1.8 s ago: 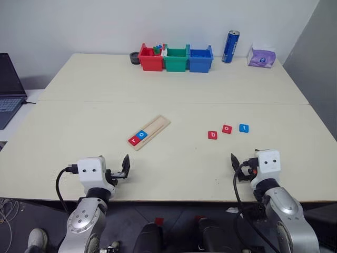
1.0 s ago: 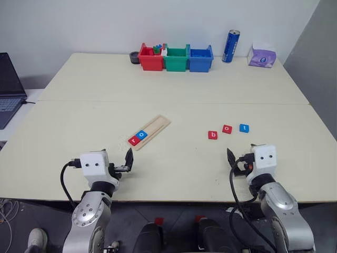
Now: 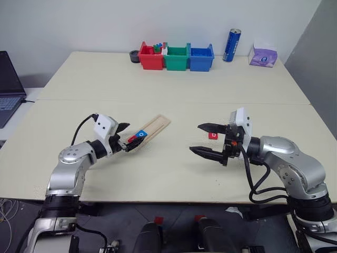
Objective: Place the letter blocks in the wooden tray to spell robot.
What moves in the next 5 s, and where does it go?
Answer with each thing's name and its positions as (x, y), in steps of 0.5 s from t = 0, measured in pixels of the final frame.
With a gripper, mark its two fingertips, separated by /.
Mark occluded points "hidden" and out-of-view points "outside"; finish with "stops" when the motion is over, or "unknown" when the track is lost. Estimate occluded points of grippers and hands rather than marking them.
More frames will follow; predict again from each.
wooden tray: (149, 132) (149, 132) (149, 132) (150, 132) (159, 138) (166, 143) (172, 148) (176, 151) stops
red letter r block: (134, 140) (134, 140) (134, 140) (135, 140) (142, 143) (148, 146) (153, 148) (157, 149) stops
blue letter o block: (142, 135) (142, 135) (142, 135) (143, 135) (151, 139) (158, 143) (165, 147) (169, 149) stops
left gripper: (130, 124)/(146, 135) (131, 128)/(146, 139) (133, 131)/(146, 143) (135, 133)/(147, 145) (143, 137)/(152, 150) (151, 138)/(156, 154) (159, 140)/(160, 158) (161, 141)/(159, 161) (164, 137)/(168, 158) (168, 134)/(177, 155) (169, 132)/(180, 153)
right gripper: (189, 148)/(197, 126) (187, 146)/(196, 125) (185, 144)/(196, 124) (185, 142)/(196, 123) (186, 141)/(196, 122) (188, 141)/(198, 121) (190, 141)/(200, 121) (192, 141)/(203, 121) (198, 140)/(213, 127) (203, 139)/(223, 133) (203, 138)/(224, 135)

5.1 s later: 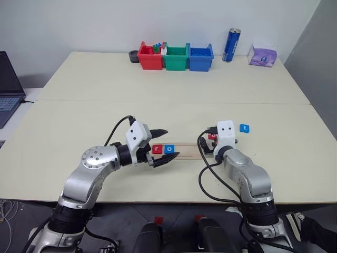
red letter b block: (213, 135) (212, 135) (212, 157) (213, 158) (213, 158) (213, 158) (213, 158) (213, 158) (199, 153) (185, 149) (180, 147)
left gripper: (168, 131)/(180, 152) (169, 130)/(181, 151) (172, 139)/(183, 161) (172, 139)/(182, 161) (171, 138)/(182, 160) (174, 140)/(183, 163) (175, 141)/(184, 164) (176, 141)/(184, 166) (158, 141)/(165, 166) (140, 141)/(146, 166) (137, 140)/(143, 165)
right gripper: (202, 138)/(223, 135) (207, 137)/(217, 135) (209, 160)/(216, 152) (209, 161)/(219, 150) (210, 166)/(217, 145) (209, 167)/(211, 145) (208, 165)/(209, 149) (207, 163)/(207, 153) (192, 159)/(193, 148) (177, 154)/(179, 144) (173, 152)/(174, 142)

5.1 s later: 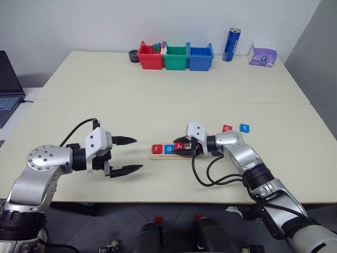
red letter o block: (227, 129) (227, 129) (227, 129) (227, 129) (227, 129) (227, 129) (227, 129) (227, 129) (227, 129) (224, 142) (221, 154)
left gripper: (137, 140)/(143, 165) (137, 140)/(143, 164) (138, 140)/(144, 164) (139, 139)/(145, 164) (139, 139)/(145, 163) (140, 139)/(146, 163) (144, 137)/(151, 161) (162, 128)/(173, 150) (176, 122)/(190, 142) (176, 128)/(189, 149) (176, 134)/(187, 156)
right gripper: (173, 151)/(173, 141) (173, 153)/(174, 143) (173, 155)/(174, 147) (174, 156)/(175, 152) (173, 158)/(174, 155) (175, 152)/(176, 150) (184, 142)/(186, 134) (202, 136)/(216, 131) (218, 129)/(239, 127) (217, 143)/(232, 139) (216, 157)/(226, 151)

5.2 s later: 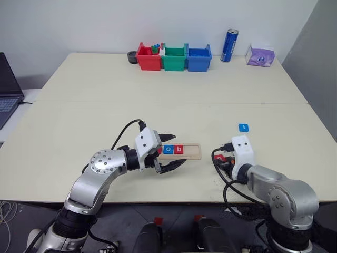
red letter o block: (220, 159) (216, 161) (215, 161) (215, 162) (214, 158) (195, 151) (189, 149) stops
left gripper: (176, 137)/(187, 159) (177, 137)/(188, 159) (179, 139)/(188, 163) (179, 141)/(188, 166) (176, 140)/(185, 165) (155, 137)/(163, 161) (150, 136)/(157, 159) (151, 136)/(158, 159) (152, 135)/(158, 159) (152, 134)/(158, 158) (163, 127)/(172, 150)
right gripper: (216, 162)/(224, 155) (210, 153)/(223, 142) (209, 164)/(215, 145) (210, 172)/(209, 154) (208, 165)/(208, 152) (189, 156)/(190, 145) (184, 154)/(185, 144) (183, 154)/(184, 144) (184, 155)/(185, 141) (185, 158)/(186, 138) (213, 139)/(223, 123)

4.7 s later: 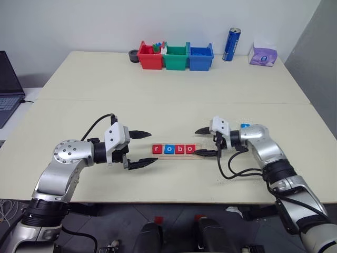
blue letter t block: (244, 128) (244, 128) (244, 128) (244, 129) (235, 140) (223, 155) (223, 160) (222, 159) (221, 159) (220, 155) (205, 149)
left gripper: (152, 134)/(158, 158) (172, 123)/(182, 145) (190, 117)/(203, 138) (187, 121)/(200, 141) (186, 128)/(197, 151) (182, 139)/(191, 163) (180, 138)/(189, 163) (181, 140)/(189, 166) (182, 141)/(189, 167) (179, 141)/(186, 167) (159, 139)/(166, 164)
right gripper: (192, 152)/(194, 132) (225, 131)/(239, 120) (239, 122)/(261, 121) (238, 127)/(252, 126) (230, 141)/(241, 139) (218, 157)/(229, 153) (229, 93)/(254, 87) (222, 148)/(230, 130) (216, 170)/(217, 150) (215, 162)/(217, 149) (201, 155)/(203, 144)

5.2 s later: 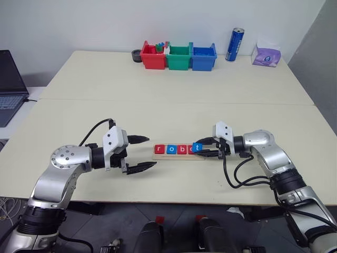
red letter o block: (190, 149) (190, 149) (190, 149) (189, 150) (189, 150) (189, 150) (189, 150) (189, 150) (187, 150) (185, 150) (183, 150)
right gripper: (194, 153)/(196, 142) (196, 153)/(197, 143) (196, 153)/(198, 143) (195, 153)/(197, 143) (196, 156)/(197, 144) (196, 159)/(197, 140) (210, 153)/(211, 142) (205, 149)/(205, 148) (202, 149)/(202, 147) (200, 150)/(200, 148) (197, 150)/(198, 148)

